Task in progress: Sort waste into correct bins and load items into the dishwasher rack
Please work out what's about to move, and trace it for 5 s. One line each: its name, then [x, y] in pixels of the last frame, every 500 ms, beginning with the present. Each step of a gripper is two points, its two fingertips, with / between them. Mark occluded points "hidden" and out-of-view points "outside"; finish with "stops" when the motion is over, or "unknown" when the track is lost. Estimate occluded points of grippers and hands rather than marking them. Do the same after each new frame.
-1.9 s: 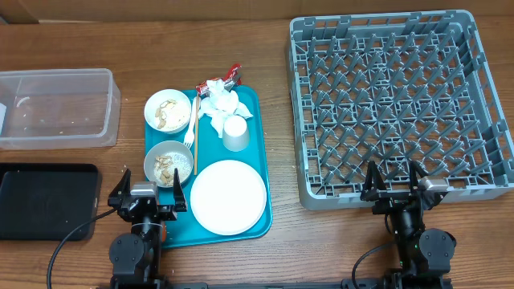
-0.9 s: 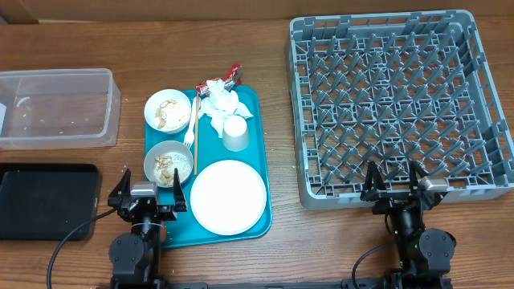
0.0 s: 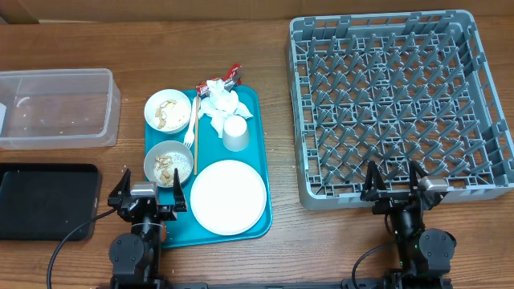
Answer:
robot's left gripper: [130, 171]/[175, 171] [139, 169]/[182, 171] [182, 168]/[213, 186] [157, 174]/[199, 184] [166, 171]/[204, 165] [164, 176]/[203, 165] [173, 172]/[210, 162] [175, 171]/[207, 161] [176, 167]/[202, 157] [180, 172]/[201, 163] [180, 163]/[201, 155]

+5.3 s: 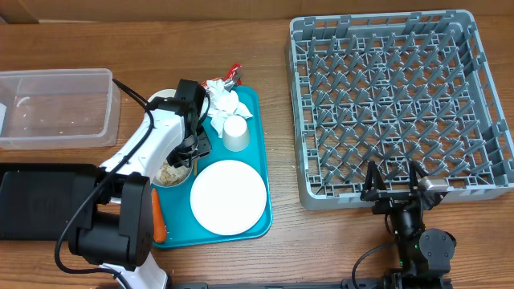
grey bowl: [169, 164] [169, 165] [165, 170] [140, 166] [93, 174] [70, 184] [65, 188] [57, 178] [57, 177] [58, 176] [55, 169]
rice and peanut scraps: [170, 169] [170, 170] [165, 177] [139, 171] [93, 176] [70, 186] [65, 193] [60, 188] [65, 193] [69, 199] [71, 200]
robot's left gripper: [183, 162]/[198, 156] [190, 159]/[191, 158] [186, 165]/[187, 165] [178, 153]/[178, 153] [105, 152]/[105, 151] [56, 163]/[56, 163] [60, 168]/[60, 168] [51, 169]/[51, 169] [46, 175]/[46, 175] [43, 172]/[43, 172] [41, 173]/[41, 173]

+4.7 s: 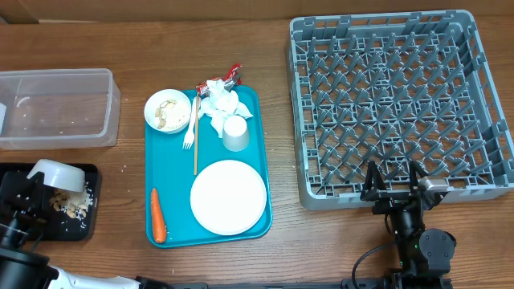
grey bowl: [58, 176] [52, 164] [83, 147] [141, 145] [155, 166] [161, 168] [168, 171] stops
robot's left gripper: [42, 173]/[42, 173] [49, 171]/[49, 171] [44, 137]/[44, 137] [169, 143]/[169, 143] [177, 163]/[177, 163] [187, 165]/[187, 165] [186, 166]/[190, 165] [173, 162]/[199, 157] [175, 121]/[209, 121] [168, 112]/[197, 114] [173, 116]/[200, 119]

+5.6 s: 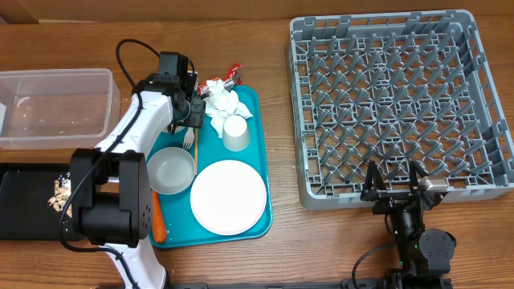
white bowl: [168, 111] [168, 111] [168, 111] [166, 110] [167, 98] [137, 100] [93, 132] [50, 165] [47, 169] [31, 175] [22, 169]
rice and peanut scraps: hidden hidden hidden hidden [165, 104] [133, 106] [88, 138] [44, 169] [44, 179] [43, 206] [42, 208]
robot's left gripper: [176, 115]/[199, 118] [177, 113]/[200, 116] [184, 113]/[191, 114] [187, 114]/[187, 114] [189, 98]/[189, 98] [163, 90]/[163, 90] [54, 120]/[54, 119] [38, 150]/[39, 150] [34, 154]/[34, 154] [12, 167]/[12, 167] outside

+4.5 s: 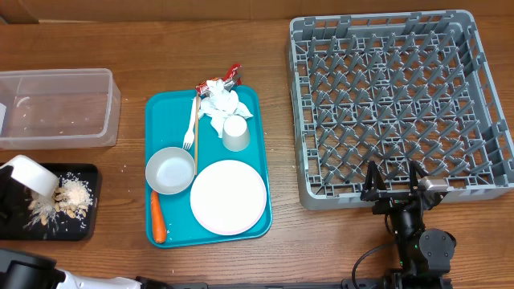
white bowl: [31, 175] [22, 169] [20, 166] [20, 164] [20, 161] [24, 162] [51, 153] [106, 123] [151, 101] [157, 105] [163, 110]
robot's left gripper: [12, 167]/[12, 167] outside outside outside outside outside [32, 137]/[32, 137] [117, 99]/[117, 99] [174, 93]/[174, 93] [180, 101]/[180, 101] [181, 104]/[182, 104]

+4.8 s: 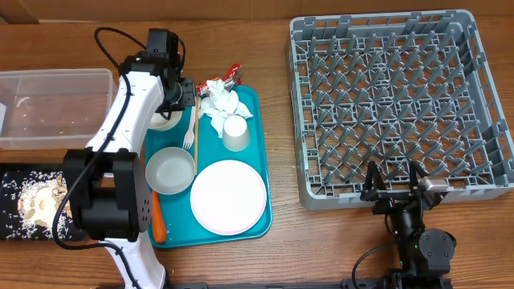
robot's left gripper: [180, 103]/[180, 103] [179, 106]/[190, 105] [170, 110]/[192, 107] [143, 113]/[186, 101] [112, 123]/[153, 101] [90, 127]/[137, 104] [48, 179]/[86, 140] [55, 184]/[92, 145] stops
robot's right gripper: [372, 163]/[411, 162] [372, 163]/[411, 162] [372, 163]/[411, 162] [372, 163]/[411, 162] [372, 163]/[411, 162] [372, 163]/[411, 162] [372, 163]/[411, 162] [372, 163]/[411, 162] [350, 175]/[377, 162] [336, 212]/[341, 185] [355, 214]/[371, 183]

